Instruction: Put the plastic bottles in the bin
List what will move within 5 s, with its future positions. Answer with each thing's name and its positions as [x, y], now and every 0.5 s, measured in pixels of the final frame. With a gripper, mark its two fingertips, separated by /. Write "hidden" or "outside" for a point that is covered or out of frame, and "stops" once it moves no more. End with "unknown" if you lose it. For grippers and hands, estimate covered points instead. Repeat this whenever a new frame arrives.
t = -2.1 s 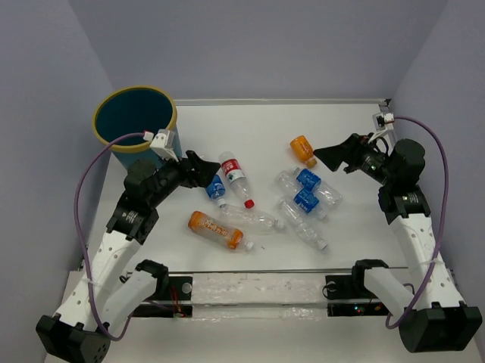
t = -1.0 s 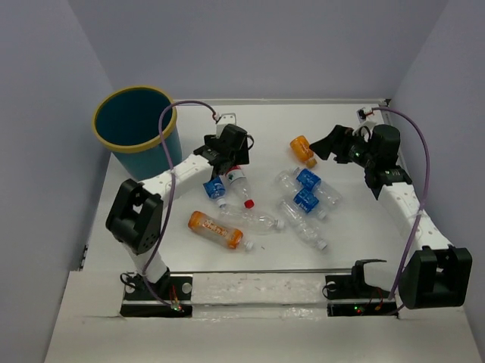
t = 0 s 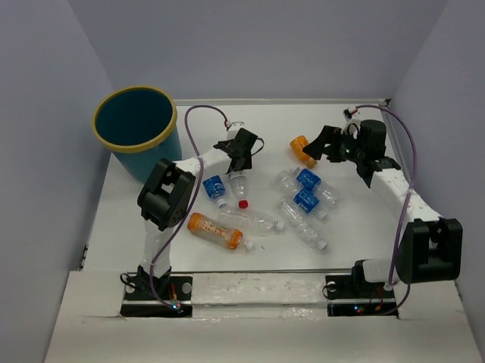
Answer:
red-label bottle with red cap: [238, 179] [245, 170] [209, 64] [149, 82] [132, 101] [150, 121] [155, 133] [152, 133] [142, 127] hidden hidden
small orange bottle: [303, 151] [303, 151] [305, 153] [308, 147] [304, 114] [227, 97] [187, 86] hidden hidden hidden hidden
robot's left gripper: [228, 164]/[243, 164] [237, 152]/[252, 150] [190, 45]/[209, 38] [100, 72]/[116, 58] [87, 81]/[111, 61] [98, 96]/[125, 78] [147, 177]/[166, 164] [174, 204]/[192, 190] [191, 223]/[213, 212] [186, 229]/[208, 216] [190, 231]/[211, 218]
robot's right gripper: [303, 149]/[321, 150] [301, 147]/[320, 145] [293, 150]/[313, 141] [298, 148]/[311, 141] [295, 106]/[311, 100] [225, 88]/[238, 80] [155, 80]/[167, 70] [143, 109]/[161, 95] [199, 127]/[215, 109] [248, 195]/[264, 180] [247, 209]/[260, 193]

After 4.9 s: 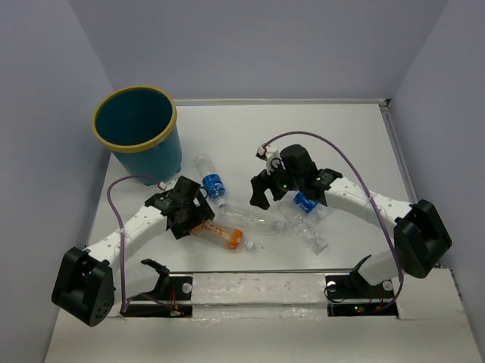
tall orange-label bottle: [219, 231] [216, 231] [211, 224] [191, 159] [137, 90] [124, 109] [125, 127] [124, 137] [124, 140] [122, 139] [120, 136]
clear unlabelled bottle: [251, 219] [251, 218] [251, 217] [251, 211] [253, 201] [244, 161] [210, 121] [171, 84] [154, 90] [148, 112] [140, 134]
robot's left gripper: [189, 232]/[211, 218] [189, 227]/[208, 216] [183, 222]/[202, 213] [160, 154]/[181, 143] [88, 75]/[111, 54] [86, 97]/[109, 78] [83, 96]/[111, 75] [158, 169]/[179, 159] [189, 208]/[205, 198] [192, 214]/[207, 203] [190, 203]/[207, 189]
robot's right gripper: [250, 202]/[264, 187] [238, 215]/[250, 199] [232, 225]/[242, 210] [232, 215]/[241, 205] [237, 202]/[247, 191] [232, 168]/[243, 154] [197, 95]/[213, 83] [157, 68]/[171, 57] [149, 79]/[163, 70] [149, 84]/[163, 77] [145, 110]/[166, 95]

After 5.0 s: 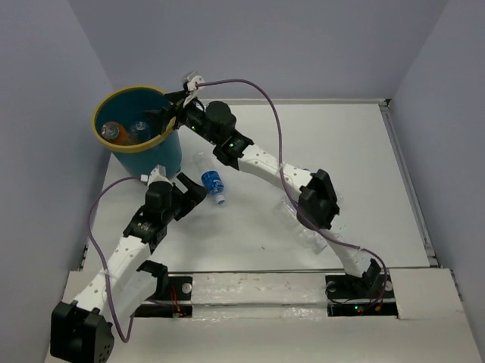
blue-label bottle: [209, 177] [209, 177] [210, 177] [212, 178] [216, 189] [203, 152] [131, 99] [132, 110] [148, 113] stops
clear unlabelled bottle: [302, 224] [302, 224] [302, 224] [304, 225] [305, 225] [297, 231] [289, 228] [267, 202] [219, 131] [177, 82] [164, 98]
robot's left gripper: [190, 203]/[207, 189] [196, 176]/[215, 163] [195, 166]/[215, 155] [196, 165]/[210, 158] [203, 173]/[217, 167] [190, 132]/[206, 126] [92, 78]/[108, 63] [81, 90]/[103, 70] [83, 97]/[107, 75] [147, 180]/[168, 167] [169, 199]/[187, 187]
robot's right gripper: [145, 110]/[166, 95] [235, 137]/[254, 123] [270, 211]/[290, 201] [280, 214]/[303, 208] [276, 213]/[299, 205] [269, 222]/[287, 214] [263, 212]/[275, 206] [245, 188]/[255, 181] [201, 113]/[211, 104] [165, 56]/[174, 47] [159, 72]/[169, 68]

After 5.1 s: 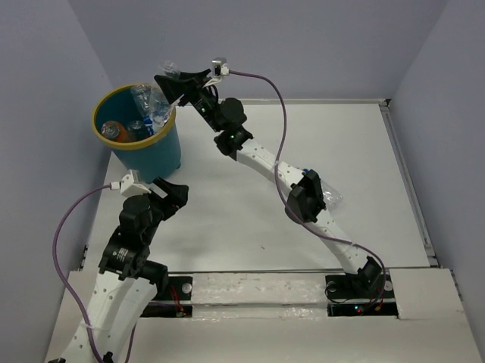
teal bin with yellow rim: [136, 133] [134, 132] [135, 132] [135, 132] [141, 133] [161, 135] [172, 138] stops
tall orange-label bottle: [119, 135] [118, 133] [118, 133] [118, 133] [125, 133] [146, 132] [158, 133] stops
clear unlabelled bottle: [136, 132] [134, 132] [136, 131] [136, 131] [143, 132] [163, 134] [175, 136] stops
blue-label bottle: [149, 113] [147, 111] [145, 112] [145, 112] [153, 115] [176, 123] [190, 127] stops
clear unlabelled bottle: [162, 100] [144, 128] [142, 139] [142, 139] [147, 142] [162, 149] [172, 152] stops
blue-label bottle: hidden hidden [300, 195] [300, 195] [300, 195] [300, 195] [300, 195] [298, 196] [294, 197] [284, 175] [264, 124]
robot's left gripper: [168, 198]/[186, 186] [142, 167]/[161, 151] [92, 132]/[107, 108] [91, 148]/[103, 124] [108, 148]/[118, 133] [128, 144]/[132, 140] [138, 147]/[145, 140] [130, 142]/[148, 126] [130, 134]/[155, 125] [174, 156]/[197, 163] [185, 174]/[206, 185]
robot's right gripper: [156, 75]/[167, 70] [146, 113]/[163, 102] [171, 100]/[189, 89] [222, 141]/[237, 133] [229, 157]/[243, 149] [230, 159]/[245, 151] [246, 155]/[266, 145] [282, 181]/[305, 177] [281, 189]/[302, 184] [267, 191]/[287, 184] [258, 152]/[271, 148]

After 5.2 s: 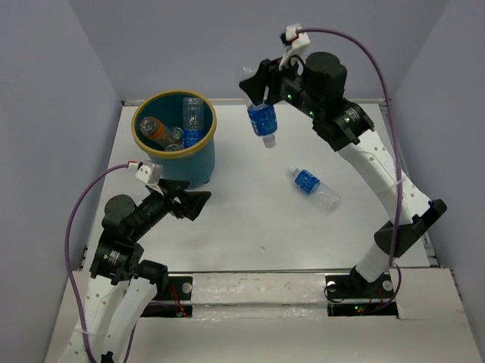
blue-label bottle: [258, 107] [188, 73] [161, 110] [171, 126] [173, 125] [174, 127] [174, 127] [174, 127] [174, 127] [176, 128] [178, 129]
blue-label bottle: [316, 189] [316, 189] hidden [316, 189] [316, 189] [316, 189] [309, 174] [301, 156] [272, 118] [195, 94] [154, 91]
robot's left gripper: [190, 182]/[210, 191] [192, 209]/[211, 206] [189, 219]/[208, 214] [192, 212]/[211, 206] [240, 198]/[261, 194] [289, 186]/[312, 180] [292, 180]/[314, 173] [288, 178]/[303, 175] [234, 86]/[256, 81] [105, 58]/[127, 44] [134, 76]/[153, 71]
robot's right gripper: [241, 80]/[255, 74] [176, 54]/[186, 46] [152, 93]/[162, 84] [157, 94]/[175, 83] [251, 100]/[272, 90] [309, 147]/[332, 143] [309, 155]/[331, 150] [303, 158]/[325, 152] [312, 156]/[331, 146] [287, 174]/[300, 164] [281, 179]/[294, 169]

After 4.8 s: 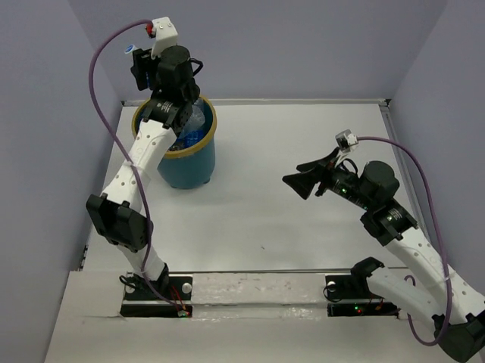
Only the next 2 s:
blue-label bottle: [153, 82] [156, 102] [155, 107] [162, 112] [170, 117]
robot's left gripper: [132, 68]/[152, 62] [141, 94]/[159, 90] [143, 99]/[166, 91] [149, 102]/[177, 94] [155, 94]/[186, 85]
robot's right gripper: [283, 177]/[295, 167] [281, 180]/[294, 169] [280, 181]/[293, 170] [279, 179]/[292, 169] [283, 163]/[298, 151]

